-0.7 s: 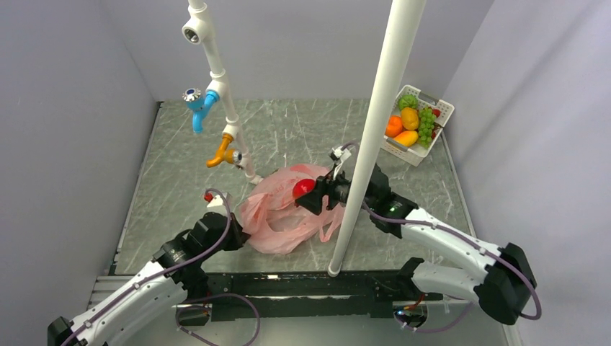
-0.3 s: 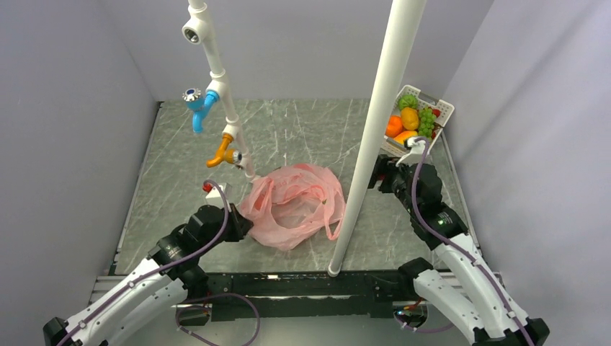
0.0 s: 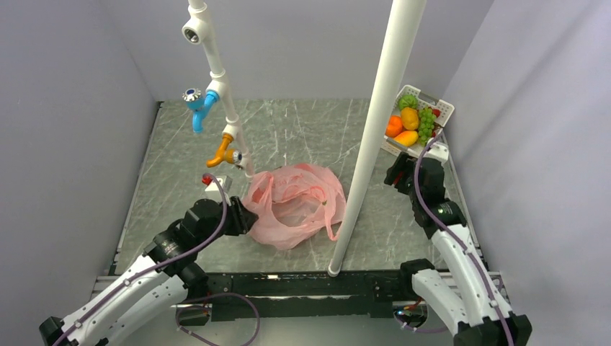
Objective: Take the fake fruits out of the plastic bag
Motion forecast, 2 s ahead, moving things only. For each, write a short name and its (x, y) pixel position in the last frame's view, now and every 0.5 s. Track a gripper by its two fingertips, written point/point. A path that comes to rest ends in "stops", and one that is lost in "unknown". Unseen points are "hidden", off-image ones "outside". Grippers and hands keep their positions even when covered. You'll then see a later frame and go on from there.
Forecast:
red apple: (401, 175) (423, 144) (418, 133) (418, 144) hidden
robot's left gripper: (249, 215)/(257, 215) (231, 210)/(252, 213) (204, 210)/(228, 215) (192, 211)/(217, 216) (186, 207)/(212, 213)
robot's right gripper: (391, 170)/(413, 179) (418, 144)/(439, 157) (414, 126)/(433, 136) (409, 130)/(434, 141) (386, 153)/(416, 160)

